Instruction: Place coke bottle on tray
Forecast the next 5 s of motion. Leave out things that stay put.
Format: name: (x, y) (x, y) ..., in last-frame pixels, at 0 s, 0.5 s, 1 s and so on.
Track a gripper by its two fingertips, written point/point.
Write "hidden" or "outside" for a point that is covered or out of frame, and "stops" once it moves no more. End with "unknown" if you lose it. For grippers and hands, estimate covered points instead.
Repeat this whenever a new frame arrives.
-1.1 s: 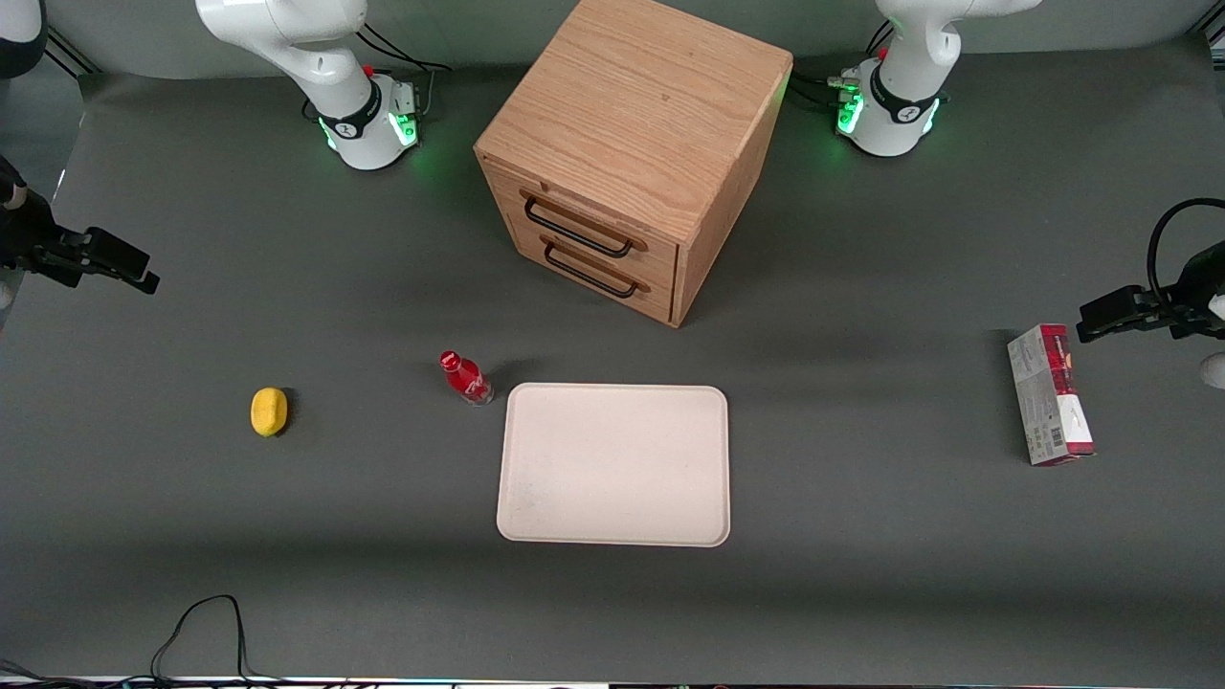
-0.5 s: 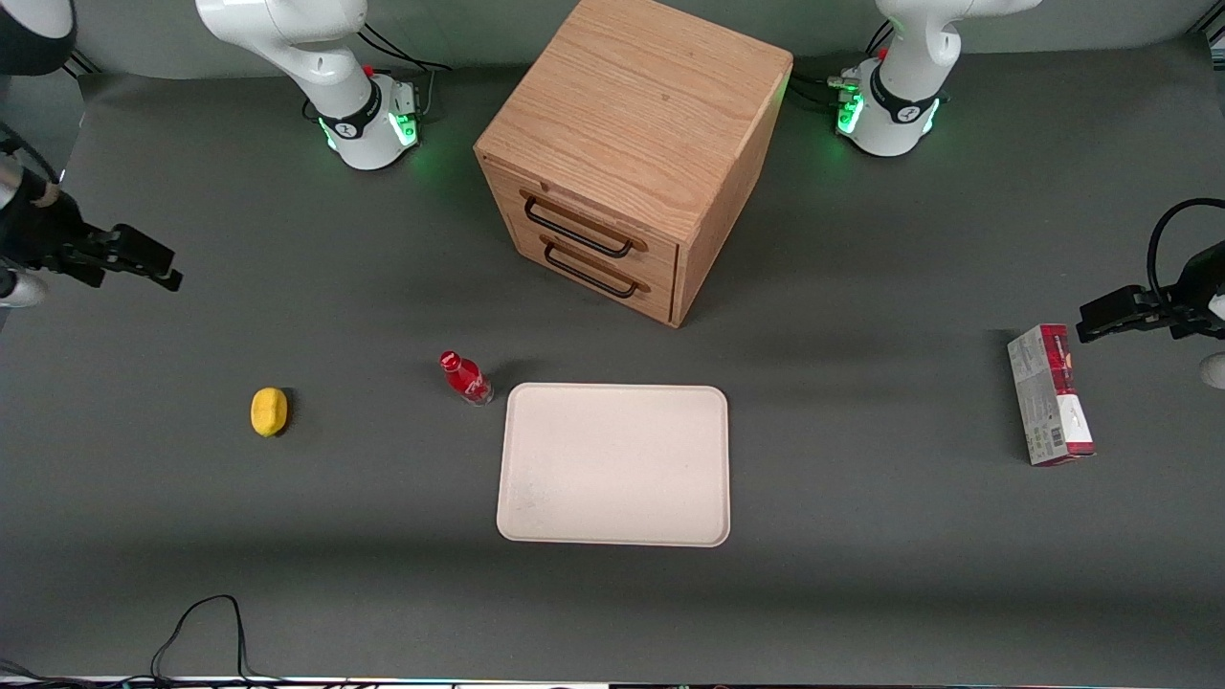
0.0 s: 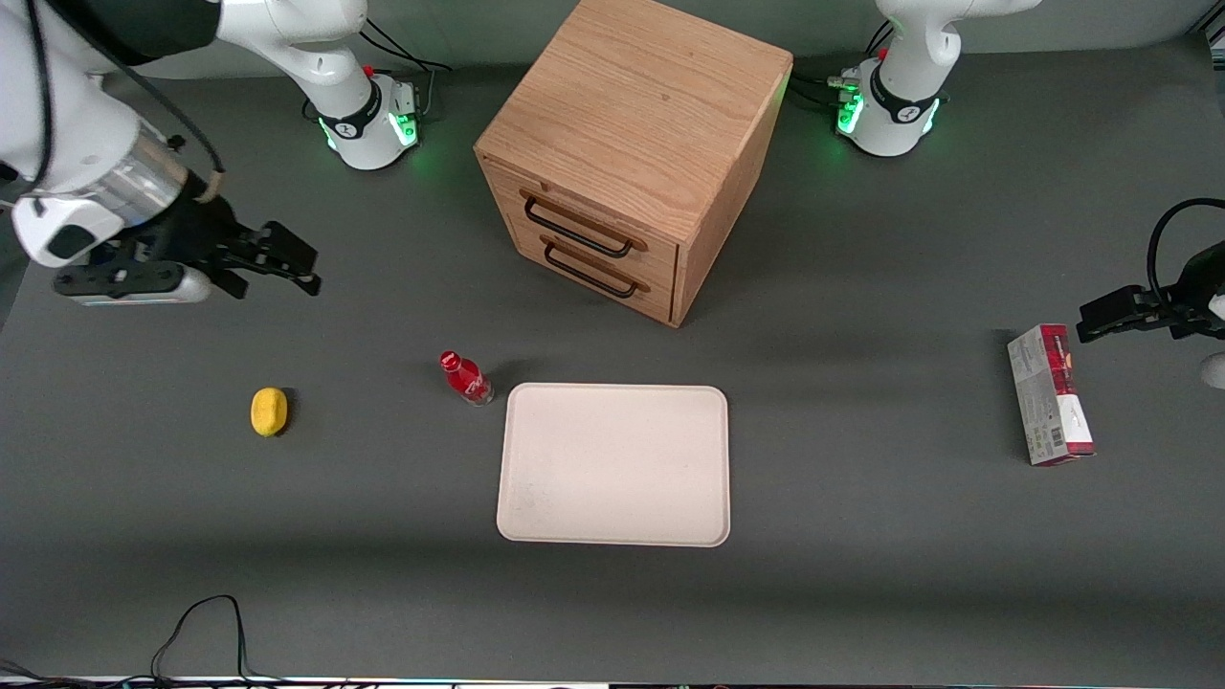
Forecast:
red coke bottle: (465, 377) (465, 377) (465, 377) (465, 377) (456, 380) (431, 388) (407, 396) (461, 446) (508, 490) (521, 502) (524, 505)
gripper: (247, 292)/(315, 289) (334, 345)/(399, 343) (404, 380)/(461, 376) (425, 373)/(478, 369) (443, 372)/(466, 370) (431, 379)/(452, 377) (363, 383)/(388, 383) (422, 431)/(447, 430) (485, 487)/(507, 487) (498, 493)/(519, 492) (497, 495)/(518, 495)

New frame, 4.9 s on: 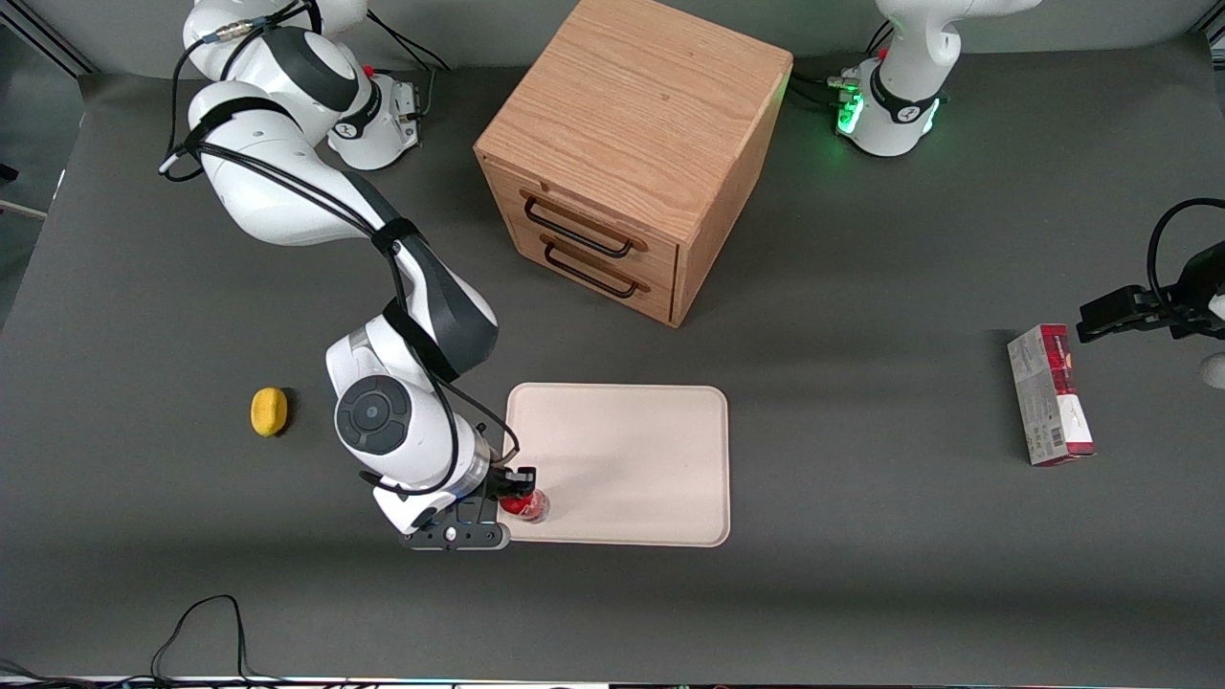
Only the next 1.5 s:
gripper: (498, 495)/(519, 494) (487, 503)/(526, 502) (466, 495)/(527, 491) (331, 422)/(399, 421)

